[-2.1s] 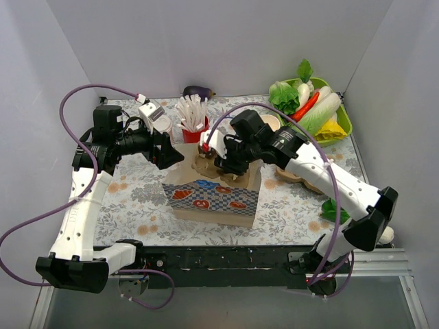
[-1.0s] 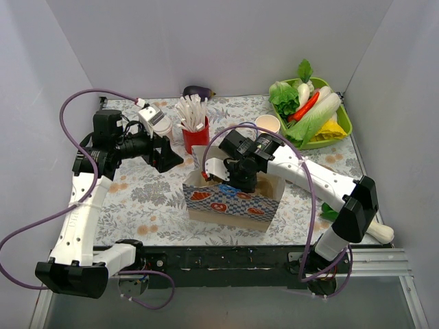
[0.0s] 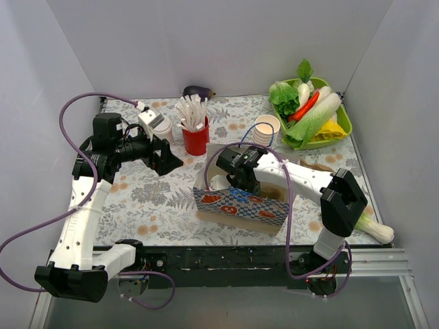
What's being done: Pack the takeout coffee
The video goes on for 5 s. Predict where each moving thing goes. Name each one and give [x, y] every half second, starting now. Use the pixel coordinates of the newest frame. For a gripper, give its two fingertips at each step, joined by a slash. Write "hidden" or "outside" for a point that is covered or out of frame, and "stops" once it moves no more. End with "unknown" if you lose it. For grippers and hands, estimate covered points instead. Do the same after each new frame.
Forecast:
robot's left gripper: [168, 146]/[184, 162] [175, 140]/[188, 156] [190, 114]/[198, 129] [190, 101]/[202, 119] [155, 100]/[179, 108] [142, 113]/[166, 113] [149, 116]/[171, 118] [148, 115]/[170, 117] [150, 120]/[172, 122] stops
robot's right gripper: [254, 206]/[253, 195] [248, 199]/[247, 176] [246, 180]/[248, 151] [257, 134]/[271, 105] [267, 144]/[283, 121] [269, 142]/[287, 122] [271, 130]/[290, 110] stops

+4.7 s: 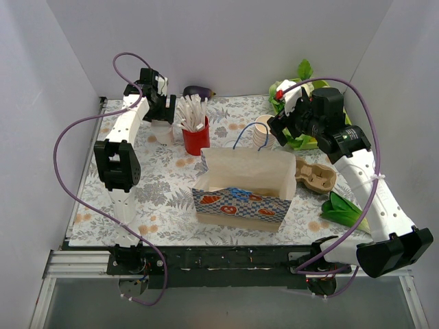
white lidded coffee cup: [163, 130] [160, 138] [159, 168] [162, 188] stops
robot's left gripper: [151, 121]/[171, 123] [149, 126]/[168, 128] [150, 157]/[167, 162] [152, 170]/[167, 181] [151, 169]/[166, 183] [152, 172]/[169, 186] [149, 177]/[167, 190] [149, 181]/[168, 193] [151, 180]/[169, 191] stops
robot's right gripper: [271, 130]/[290, 110] [271, 131]/[290, 112] [270, 132]/[288, 113] [269, 136]/[287, 117] [270, 138]/[287, 119] stops

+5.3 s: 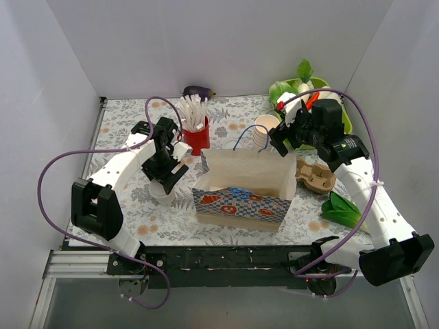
brown pulp cup carrier: [244, 202] [244, 202] [244, 202] [244, 202] [244, 201] [247, 199] [250, 195] [252, 198] [252, 197] [250, 197] [250, 194]
white lidded coffee cup: [162, 191] [162, 191] [157, 184] [149, 142] [165, 114] [196, 137] [235, 180] [233, 171] [244, 179] [252, 191] hidden
robot's left gripper: [153, 181]/[168, 193] [153, 179]/[168, 191] [144, 176]/[161, 187] [133, 137]/[154, 146] [142, 112]/[163, 125] [173, 121]/[185, 141] [216, 164]/[218, 189] [217, 153]/[220, 179] [233, 161]/[229, 187] [240, 172]/[234, 198] [228, 180]/[221, 204]
robot's right gripper: [271, 141]/[289, 122] [271, 141]/[288, 122] [269, 134]/[286, 113] [267, 160]/[273, 136] [258, 158]/[261, 143] [255, 156]/[255, 156] [255, 159]/[255, 159] [255, 162]/[255, 162] [255, 161]/[255, 161] [251, 164]/[251, 164] [256, 167]/[256, 167]

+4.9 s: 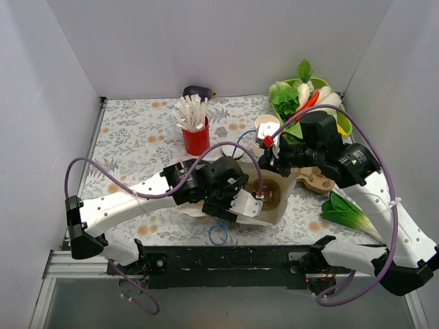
robot's left gripper: [228, 181]/[222, 205] [230, 172]/[226, 196] [226, 178]/[222, 202] [224, 179]/[222, 203] [221, 181]/[222, 205] [220, 178]/[220, 201] [221, 175]/[220, 199] [223, 174]/[221, 197] [222, 174]/[220, 197] stops
robot's right gripper: [255, 165]/[255, 165] [251, 170]/[251, 170] [250, 165]/[250, 165] [249, 169]/[249, 169] [249, 169]/[249, 169] [253, 170]/[253, 170] [251, 172]/[251, 172] [250, 169]/[250, 169] [248, 170]/[248, 170] stops

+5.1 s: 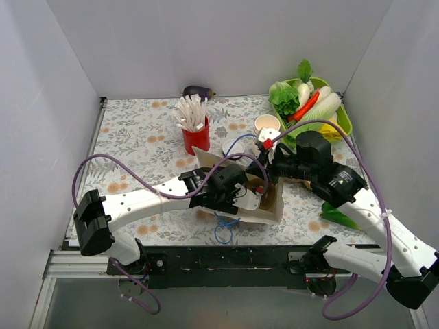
checkered paper bag: [239, 189] [240, 188] [241, 186] [242, 180] [243, 176] [241, 178] stops
robot's left gripper: [221, 173]/[217, 195] [221, 173]/[216, 195] [225, 173]/[219, 195] [231, 165]/[225, 187] [231, 168]/[225, 188] [228, 170]/[222, 190] [227, 170]/[221, 190] [227, 170]/[222, 191] [227, 170]/[223, 192] [231, 170]/[227, 196] [239, 161]/[237, 189]
robot's right gripper: [245, 169]/[245, 169] [246, 168]/[246, 168] [245, 168]/[245, 168] [253, 158]/[265, 140] [274, 131]/[287, 116] [274, 132]/[286, 117] [274, 134]/[287, 119] [276, 134]/[290, 120] [277, 136]/[291, 121] [278, 136]/[293, 121] [280, 132]/[296, 118]

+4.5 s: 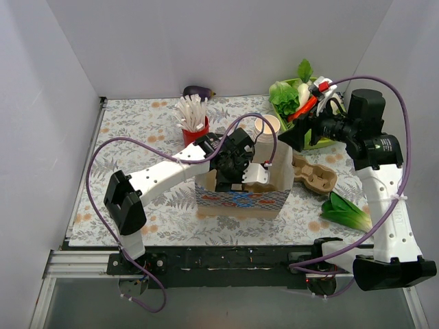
white wrapped straw: [187, 123] [187, 123] [187, 123] [187, 123] [187, 123] [187, 123] [187, 123] [187, 123] [187, 123] [185, 122] [178, 111]
robot's left gripper: [232, 170]/[228, 196] [239, 161]/[237, 189] [246, 157]/[246, 186] [250, 146]/[254, 177] [251, 123]/[260, 156] [163, 64]/[195, 80] [146, 92]/[173, 98] [162, 115]/[176, 115] [172, 114]/[178, 114] [175, 111]/[176, 111] [159, 91]/[161, 91]
robot's right gripper: [278, 135]/[293, 121] [281, 132]/[296, 118] [282, 133]/[298, 120] [282, 134]/[299, 120] [282, 134]/[299, 120] [302, 109]/[330, 102] [299, 110]/[325, 104] [290, 120]/[313, 110] [290, 121]/[312, 111] [289, 121]/[311, 112] [287, 122]/[308, 112]

